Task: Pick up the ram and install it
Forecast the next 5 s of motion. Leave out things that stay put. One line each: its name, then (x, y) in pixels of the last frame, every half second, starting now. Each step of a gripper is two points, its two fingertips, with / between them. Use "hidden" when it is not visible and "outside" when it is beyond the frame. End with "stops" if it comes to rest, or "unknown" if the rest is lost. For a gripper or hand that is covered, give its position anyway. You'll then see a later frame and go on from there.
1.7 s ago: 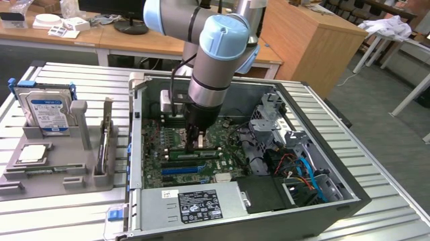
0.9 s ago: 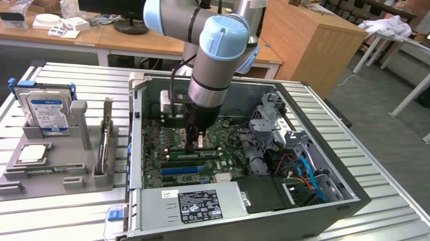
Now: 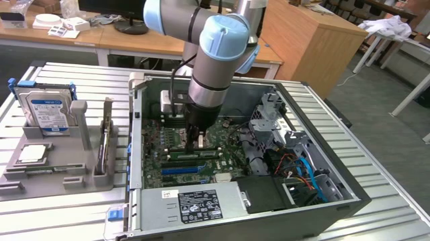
gripper: (188, 152)/(188, 152) (190, 147)/(190, 148) (191, 141)/(191, 141) (192, 135)/(192, 135) (194, 129)/(194, 129) (195, 125)/(195, 126) (196, 121)/(196, 121) (196, 120)/(196, 121) (199, 121)/(199, 121) (205, 121)/(205, 121) (211, 121)/(211, 121)

